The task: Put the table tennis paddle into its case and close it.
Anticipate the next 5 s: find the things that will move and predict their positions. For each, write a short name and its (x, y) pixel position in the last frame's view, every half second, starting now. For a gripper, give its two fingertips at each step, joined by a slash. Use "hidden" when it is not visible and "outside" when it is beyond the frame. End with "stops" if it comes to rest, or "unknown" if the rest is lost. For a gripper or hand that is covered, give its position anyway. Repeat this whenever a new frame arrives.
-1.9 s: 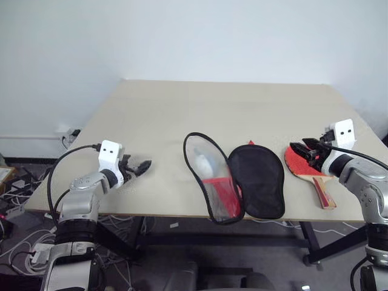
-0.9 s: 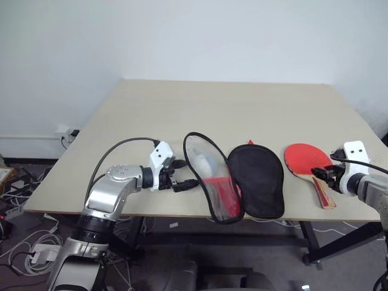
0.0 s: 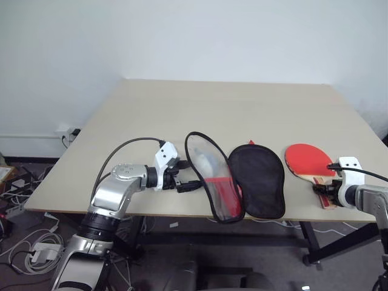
red table tennis paddle: (310, 168) (309, 166) (278, 145) (268, 162) (262, 169) (260, 171) stops
red and black paddle case: (236, 179) (236, 179) (238, 179) (238, 178) (238, 178) (239, 178) (239, 178) (251, 177) (258, 180) stops
blue and white plush keychain: (205, 164) (206, 164) (209, 163) (211, 163) (212, 162) (213, 162) (213, 162) (220, 163) (221, 165) stops
left gripper: (204, 184)/(192, 164) (204, 182)/(193, 161) (206, 179)/(196, 160) (209, 177)/(200, 157) (210, 176)/(201, 156) (210, 176)/(201, 156) (210, 176)/(201, 156) (230, 180)/(221, 160) (255, 173)/(243, 154) (257, 171)/(245, 159) (259, 177)/(249, 172)
right gripper: (313, 188)/(324, 186) (312, 184)/(320, 182) (281, 165)/(287, 162) (269, 182)/(276, 179) (262, 190)/(271, 187) (260, 190)/(271, 186) (258, 190)/(272, 186) (297, 118)/(310, 141) (308, 106)/(315, 134) (302, 115)/(307, 140) (298, 117)/(302, 142)

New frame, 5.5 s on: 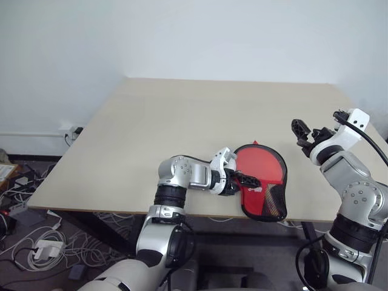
red table tennis paddle: (261, 174) (261, 174) (261, 176) (274, 188) (293, 205) (299, 214) (288, 205) (284, 202) stops
red and black paddle case: (261, 182) (261, 182) (261, 184) (274, 196) (295, 212) (301, 221) (286, 214) (280, 209) stops
blue and white plush keychain: (224, 166) (224, 167) (223, 168) (235, 173) (254, 179) (257, 181) (242, 174) stops
left gripper: (261, 184)/(253, 185) (255, 190)/(251, 192) (252, 194)/(249, 196) (263, 205)/(259, 207) (282, 220)/(278, 222) (284, 224)/(280, 227) (266, 211)/(263, 214) (255, 201)/(252, 204) (246, 186)/(243, 188) (238, 170)/(234, 172) (236, 159)/(232, 161)
right gripper: (293, 119)/(298, 143) (293, 122)/(297, 145) (284, 144)/(296, 163) (283, 148)/(296, 167) (285, 147)/(297, 166) (285, 145)/(297, 165) (285, 146)/(296, 165) (285, 148)/(297, 166) (281, 158)/(294, 173) (278, 168)/(291, 180) (278, 179)/(291, 186)

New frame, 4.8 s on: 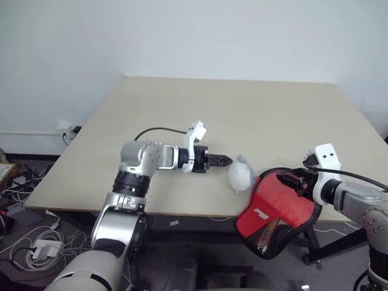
blue and white plush keychain: (241, 175) (241, 175) (242, 174) (242, 175) (247, 169) (255, 158) (259, 158) (261, 157) (261, 157) (260, 160) (257, 160)
left gripper: (233, 161)/(229, 162) (241, 167)/(236, 170) (249, 174)/(243, 177) (247, 176)/(242, 179) (249, 168)/(244, 175) (258, 156)/(252, 169) (262, 154)/(256, 168) (264, 153)/(258, 167) (265, 152)/(258, 166) (269, 157)/(261, 164) (252, 165)/(246, 158)
right gripper: (276, 174)/(290, 184) (281, 182)/(289, 188) (283, 185)/(289, 190) (283, 186)/(288, 190) (281, 187)/(286, 192) (279, 189)/(283, 195) (277, 191)/(282, 197) (276, 192)/(281, 198) (272, 188)/(278, 194) (281, 184)/(287, 190) (286, 171)/(290, 179)

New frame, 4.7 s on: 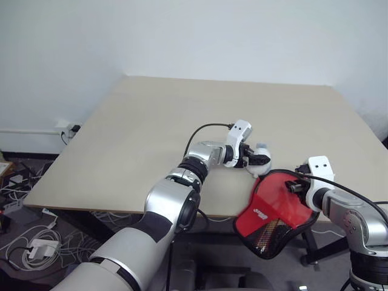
blue and white plush keychain: (259, 161) (256, 160) (256, 159) (256, 160) (253, 161) (251, 163) (251, 163) (252, 163) (259, 155) (277, 153) (302, 161)
left gripper: (270, 159)/(262, 164) (240, 169)/(236, 154) (249, 186)/(245, 167) (268, 209)/(264, 190) (283, 217)/(278, 202) (286, 211)/(279, 200) (286, 213)/(279, 201) (286, 213)/(279, 202) (285, 213)/(278, 201) (284, 211)/(277, 200) (283, 209)/(276, 198)
right gripper: (285, 182)/(290, 189) (286, 164)/(290, 173) (282, 157)/(288, 168) (278, 152)/(286, 163) (275, 151)/(284, 162) (270, 154)/(280, 164) (252, 158)/(262, 166) (247, 161)/(255, 167) (256, 156)/(261, 161) (275, 151)/(278, 158) (301, 152)/(303, 162)

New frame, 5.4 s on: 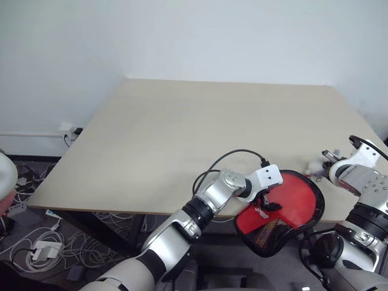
blue and white plush keychain: (322, 167) (332, 179) (338, 191) (344, 203) (347, 203) (350, 203) (351, 202) (351, 201) (353, 200) (347, 213) (350, 233)
right gripper: (323, 152)/(324, 165) (335, 165)/(335, 178) (343, 180)/(341, 190) (352, 195)/(348, 202) (360, 189)/(363, 201) (370, 180)/(382, 199) (354, 196)/(370, 198) (341, 206)/(361, 194) (342, 202)/(356, 196) (341, 213)/(350, 210) (344, 233)/(352, 230)

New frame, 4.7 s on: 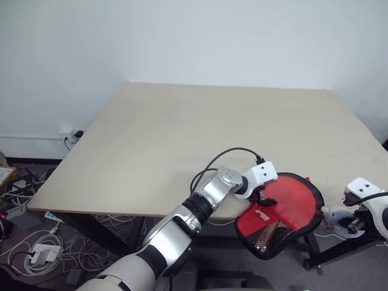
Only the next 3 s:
blue and white plush keychain: (343, 222) (340, 239) (316, 253) (298, 264) (289, 272) (286, 281) (256, 273)
left gripper: (277, 202)/(270, 193) (278, 203)/(272, 194) (278, 203)/(271, 194) (277, 203)/(271, 194) (277, 203)/(270, 194) (281, 202)/(271, 186) (242, 194)/(235, 175)
right gripper: (338, 222)/(347, 219) (335, 240)/(344, 236) (313, 257)/(322, 250) (295, 268)/(302, 254) (284, 272)/(289, 248) (286, 238)/(292, 219) (287, 192)/(300, 180)

